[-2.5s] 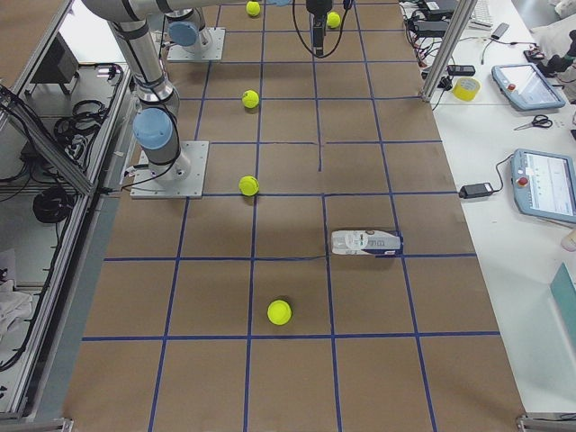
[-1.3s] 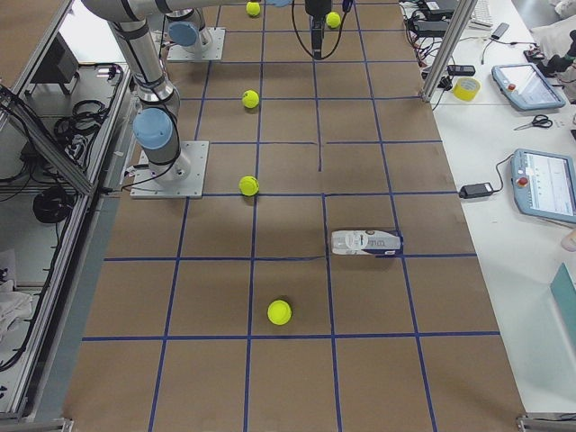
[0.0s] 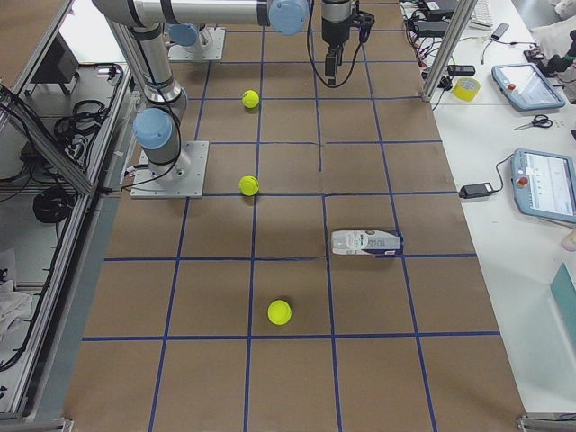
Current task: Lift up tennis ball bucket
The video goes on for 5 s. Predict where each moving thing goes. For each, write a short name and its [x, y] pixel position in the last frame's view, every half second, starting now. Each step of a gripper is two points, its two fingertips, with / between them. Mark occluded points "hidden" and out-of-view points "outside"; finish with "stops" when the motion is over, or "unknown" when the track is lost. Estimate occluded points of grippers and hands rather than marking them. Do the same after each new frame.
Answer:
clear tennis ball can: [366, 243] [366, 243] [366, 243] [366, 243] [366, 243] [366, 243] [366, 243] [368, 238] [375, 199] [383, 147] [375, 117]
robot's right gripper: [338, 66]/[332, 84] [355, 127]/[347, 147] [369, 184]/[364, 206] [364, 212]/[365, 236] [360, 221]/[363, 244] [358, 230]/[359, 253] [355, 235]/[356, 256] [355, 237]/[356, 253] [364, 206]/[370, 220] [370, 152]/[383, 162] [363, 119]/[379, 120]

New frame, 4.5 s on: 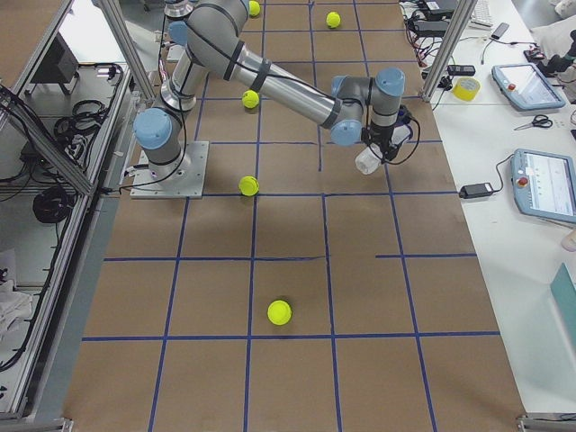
clear tennis ball can: [383, 149] [376, 119] [368, 89] [361, 74] [356, 74] [351, 75] stops
robot's left gripper: outside outside outside outside outside outside outside outside outside outside [337, 14]/[341, 20]
robot's right gripper: [370, 155]/[383, 165] [364, 120]/[379, 122] [363, 96]/[378, 93] [353, 79]/[368, 75] [346, 82]/[361, 79] [342, 83]/[360, 79] [345, 71]/[366, 67] [357, 65]/[381, 62] [356, 66]/[382, 69] [342, 56]/[362, 68] [337, 49]/[344, 66]

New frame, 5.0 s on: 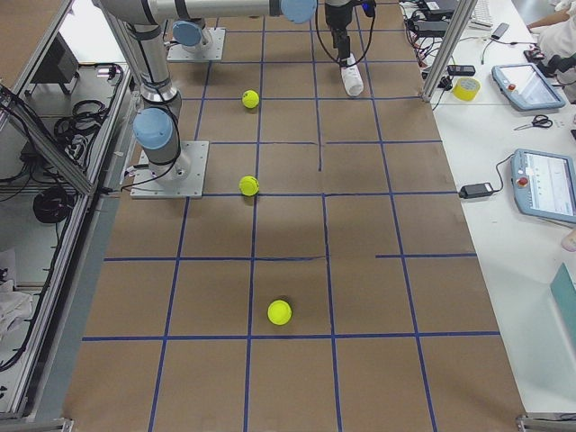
clear tennis ball can: [350, 75] [351, 75] [351, 75] [351, 75] [351, 75] [351, 75] [351, 74] [351, 74] [354, 64] [357, 54] [354, 53]
robot's left gripper: [337, 16]/[341, 22] [344, 34]/[348, 37] [343, 47]/[347, 48] [342, 51]/[347, 52] [344, 53]/[349, 52] [343, 56]/[348, 54] [340, 59]/[346, 58] [343, 62]/[345, 61] [348, 56]/[348, 56] [357, 41]/[357, 41] [359, 33]/[359, 33]
robot's right gripper: [337, 49]/[342, 66] [330, 49]/[328, 67] stops

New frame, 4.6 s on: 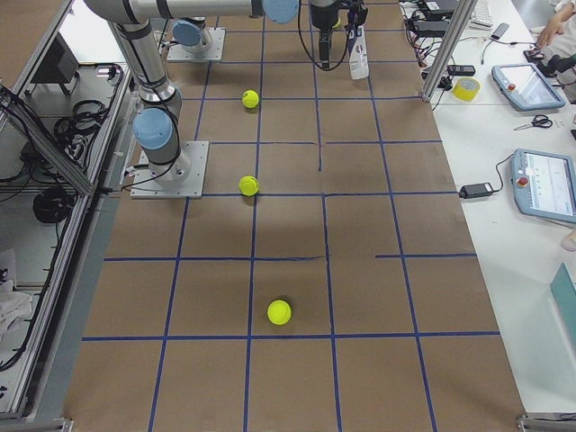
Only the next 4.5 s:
clear tennis ball can: [357, 52] [353, 53] [348, 53] [344, 54] stops
robot's left gripper: [358, 37]/[358, 37] [359, 34]/[359, 34] [351, 41]/[351, 41] [344, 44]/[344, 44] [342, 45]/[342, 48] [343, 34]/[343, 43] [338, 1]/[339, 12] outside outside outside

